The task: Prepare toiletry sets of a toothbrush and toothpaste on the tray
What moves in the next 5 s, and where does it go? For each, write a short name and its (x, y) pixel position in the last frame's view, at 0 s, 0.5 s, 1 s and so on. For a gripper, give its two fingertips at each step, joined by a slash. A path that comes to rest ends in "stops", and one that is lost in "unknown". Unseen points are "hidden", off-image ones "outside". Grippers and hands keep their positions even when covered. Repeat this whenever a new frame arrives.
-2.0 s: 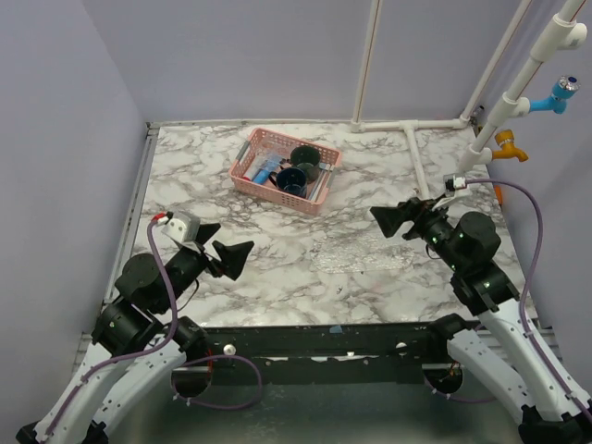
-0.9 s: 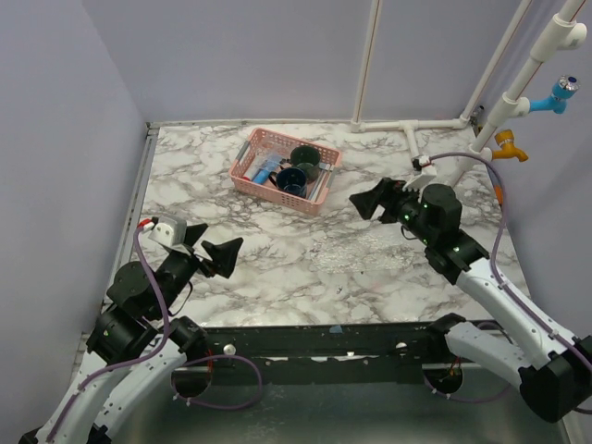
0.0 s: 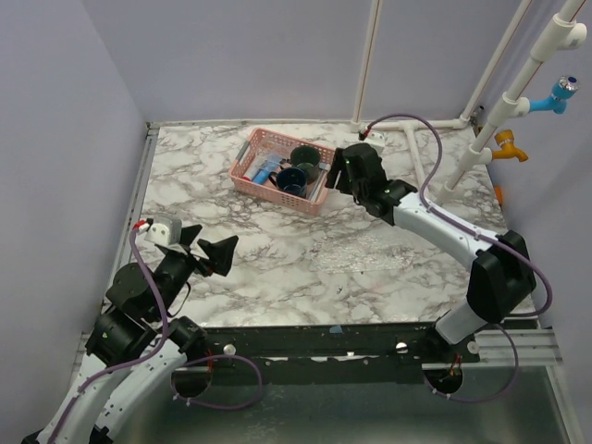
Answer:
pink plastic basket: (285, 170) (285, 170) (285, 170) (285, 172) (287, 173) (298, 178) (310, 188) stops
clear plastic toothbrush holder: (269, 157) (269, 157) (269, 157) (269, 159) (271, 160) (278, 167) (288, 177) stops
dark blue mug: (290, 182) (290, 182) (291, 182) (292, 182) (296, 182) (309, 187) (321, 196) stops
dark green mug: (304, 162) (304, 162) (304, 162) (304, 162) (306, 162) (313, 165) (324, 173) stops
robot's right gripper: (329, 175)/(352, 179) (319, 170)/(337, 175) (328, 177)/(343, 182) (331, 179)/(335, 180) (337, 178)/(338, 178) (348, 176)/(349, 176) (361, 185)/(362, 185) (357, 187)/(365, 186) (361, 177)/(378, 177) (359, 214)/(377, 214) (357, 239)/(375, 240)

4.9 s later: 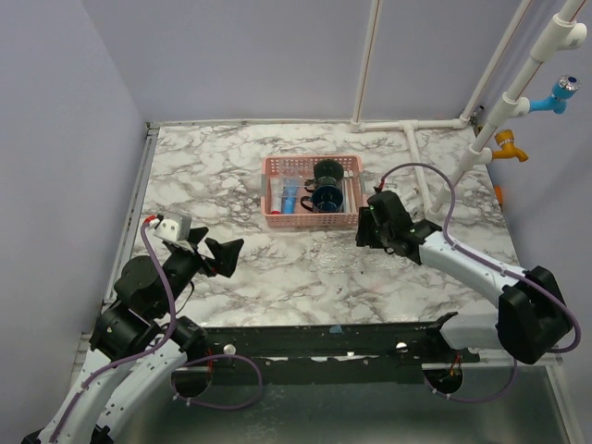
clear textured oval tray: (362, 253) (362, 253) (362, 253) (362, 253) (358, 256) (347, 265) (330, 277) (323, 283) stops
robot's right gripper: (358, 237)/(376, 238) (354, 247)/(372, 247) (351, 254)/(369, 254) (347, 257)/(366, 256) (342, 259)/(360, 258) (330, 263)/(349, 264) (314, 273)/(333, 274) (305, 282)/(324, 284) (308, 283)/(329, 284) (307, 239)/(329, 239) (310, 187)/(332, 186)

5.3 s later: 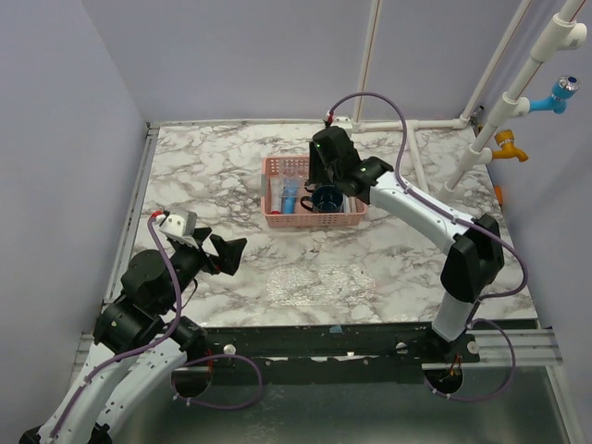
clear plastic toothbrush holder: (290, 179) (290, 179) (290, 179) (290, 180) (289, 181) (289, 178) (290, 174) (291, 170) (301, 197) (314, 234) hidden
robot's right gripper: (313, 172)/(332, 172) (294, 164)/(309, 164) (293, 170)/(306, 170) (292, 174)/(301, 175) (296, 176)/(296, 176) (298, 172)/(298, 172) (293, 157)/(293, 157) (299, 155)/(299, 155) (309, 208)/(309, 208) (323, 250)/(324, 250) (325, 269)/(326, 269)

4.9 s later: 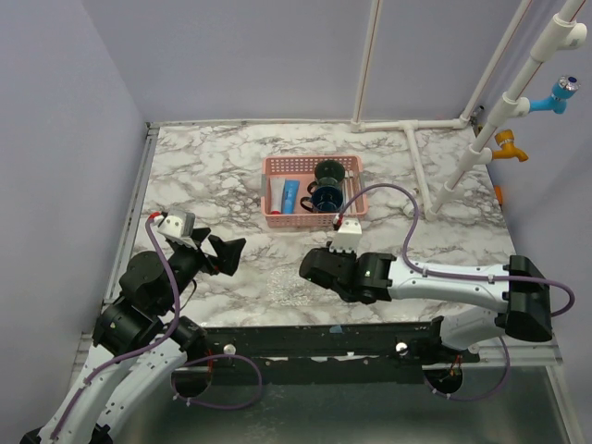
robot's right gripper: (325, 268)/(326, 268) (326, 276)/(326, 276) (326, 279)/(326, 279) (322, 280)/(323, 280) (324, 281)/(324, 281) (324, 285)/(325, 285) (325, 285)/(327, 285) (324, 284)/(326, 284) (321, 282)/(328, 283) (317, 264)/(327, 264) (321, 213)/(332, 213)

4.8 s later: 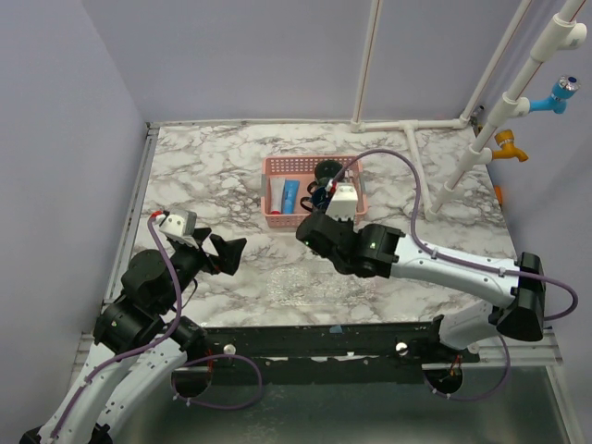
dark blue mug: (325, 199) (325, 199) (325, 199) (325, 199) (325, 199) (325, 199) (326, 199) (328, 198) (313, 203) (291, 213) (276, 251)
robot's left gripper: (211, 228)/(244, 238) (211, 228)/(244, 238) (211, 228)/(245, 238) (211, 228)/(244, 239) (212, 229)/(244, 240) (212, 229)/(244, 240) (212, 229)/(244, 240) (212, 229)/(245, 240) (212, 229)/(245, 240) (204, 228)/(237, 237) (171, 231)/(207, 230)
robot's right gripper: (319, 235)/(329, 234) (323, 200)/(333, 201) (314, 200)/(323, 200) (312, 193)/(322, 195) (310, 195)/(319, 196) (310, 203)/(318, 203) (315, 203)/(315, 203) (316, 201)/(316, 201) (310, 191)/(310, 191) (284, 208)/(284, 208) (270, 254)/(270, 254)

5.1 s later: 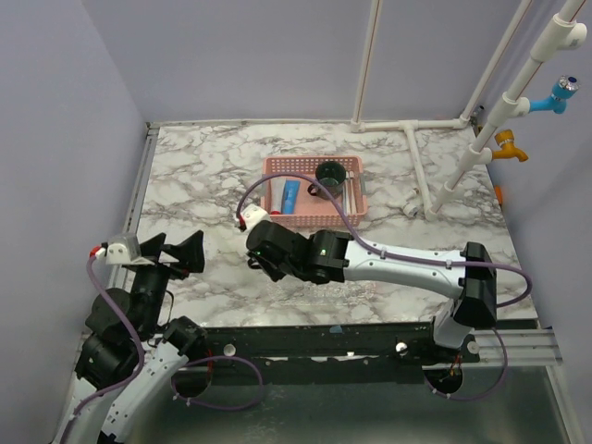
dark blue mug: (273, 260) (272, 275) (276, 279) stops
robot's right gripper: (266, 261)/(266, 261) (265, 277)/(265, 277) (268, 285)/(268, 285) (268, 286)/(268, 286) (269, 285)/(270, 284) (266, 284)/(273, 277) (269, 257)/(277, 250) (297, 202)/(310, 199) (299, 175)/(313, 175) (312, 160)/(329, 166) (316, 165)/(329, 171)

